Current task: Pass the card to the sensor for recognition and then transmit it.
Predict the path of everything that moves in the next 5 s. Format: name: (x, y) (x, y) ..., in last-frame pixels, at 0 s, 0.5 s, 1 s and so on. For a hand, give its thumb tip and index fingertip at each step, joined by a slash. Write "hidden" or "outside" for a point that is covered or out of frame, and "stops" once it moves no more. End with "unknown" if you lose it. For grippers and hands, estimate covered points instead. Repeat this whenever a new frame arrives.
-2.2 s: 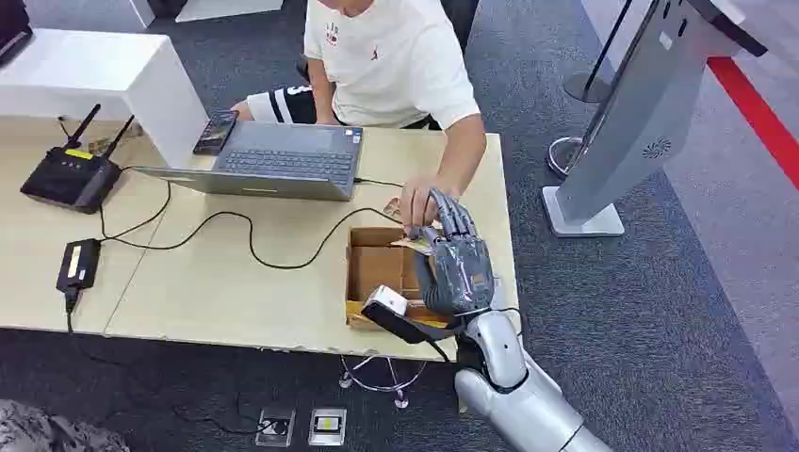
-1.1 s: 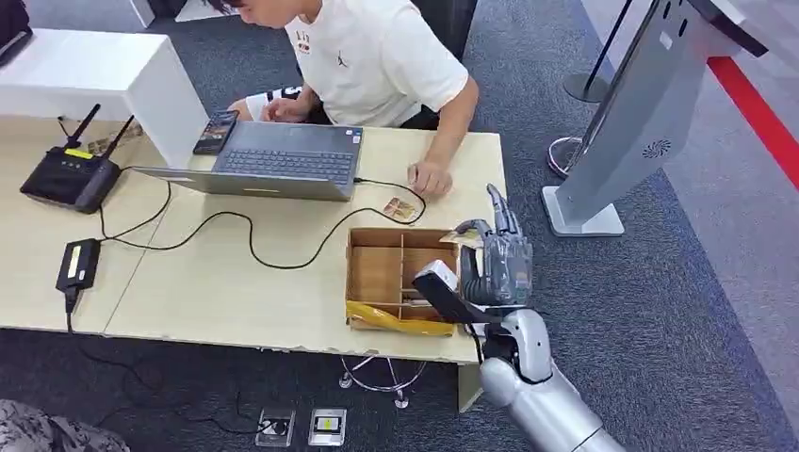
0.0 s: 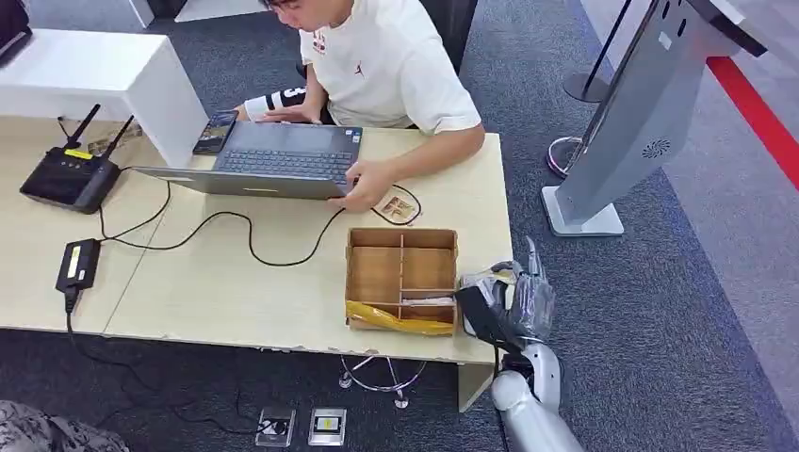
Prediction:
light printed card: (502, 277) (498, 291) (496, 299) (498, 301) (517, 285) (514, 204) hidden hidden (413, 192) stops
robot hand: (499, 281)/(492, 270) (497, 297)/(488, 286) (495, 306)/(484, 295) (496, 308)/(487, 295) (515, 291)/(507, 277) (510, 213)/(500, 195) (447, 198)/(439, 184) (420, 209)/(431, 175) (406, 222)/(439, 160) (395, 276)/(426, 207) (385, 317)/(407, 248)
human hand on the right: (348, 179)/(330, 202) (348, 174)/(330, 202) (340, 177)/(328, 209) (383, 165)/(382, 182) (395, 170)/(398, 181) (427, 144)/(428, 164) (423, 169)/(423, 185) (425, 178)/(427, 192) (430, 178)/(436, 193) (441, 194)/(449, 207) (449, 206)/(457, 218)
human hand on the left: (271, 112)/(255, 120) (286, 110)/(272, 125) (234, 102)/(228, 118) outside outside outside outside outside outside outside outside

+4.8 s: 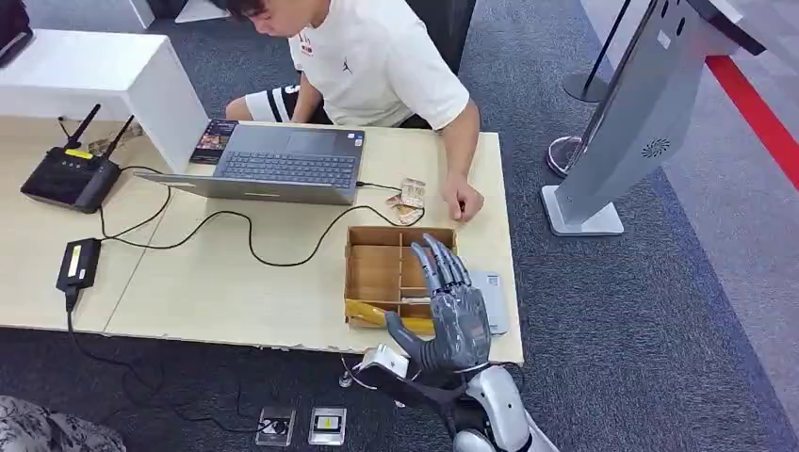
divided cardboard box: (401, 280) (401, 280) (401, 280) (401, 280) (401, 280) (401, 280) (401, 280) (401, 280) (401, 283) (402, 294) (403, 296)
robot hand: (388, 315)/(415, 245) (381, 320)/(397, 254) (392, 320)/(406, 257) (403, 320)/(416, 260) (406, 323)/(414, 264) (410, 324)/(413, 267) (420, 318)/(420, 270) (427, 311)/(424, 292) (433, 313)/(429, 297) (437, 306)/(432, 293) (448, 277)/(440, 261)

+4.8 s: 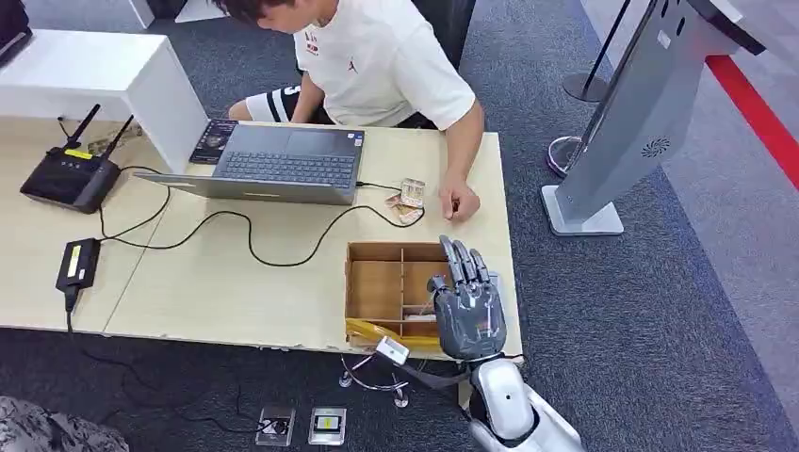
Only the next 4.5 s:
yellow printed card: hidden (451, 230) (469, 156) (466, 154) hidden hidden hidden (361, 224) (370, 209) (399, 194)
divided cardboard box: (403, 296) (403, 296) (403, 296) (403, 296) (403, 296) (403, 296) (402, 294) (401, 289) (400, 274) (396, 272)
robot hand: (438, 296)/(432, 285) (462, 248)/(452, 225) (471, 165)/(467, 149) (474, 155)/(471, 140) (468, 155)/(475, 127) (460, 153)/(479, 109) (506, 176)/(527, 134) (565, 221)/(589, 183) (612, 303)/(644, 265) outside
human hand on the right: (444, 205)/(449, 217) (441, 191)/(449, 204) (409, 135)/(426, 173) (418, 122)/(416, 157) (423, 137)/(422, 165) (424, 156)/(431, 177) (405, 192)/(408, 212) (385, 223)/(384, 240) (387, 207)/(388, 220) (406, 175)/(402, 189)

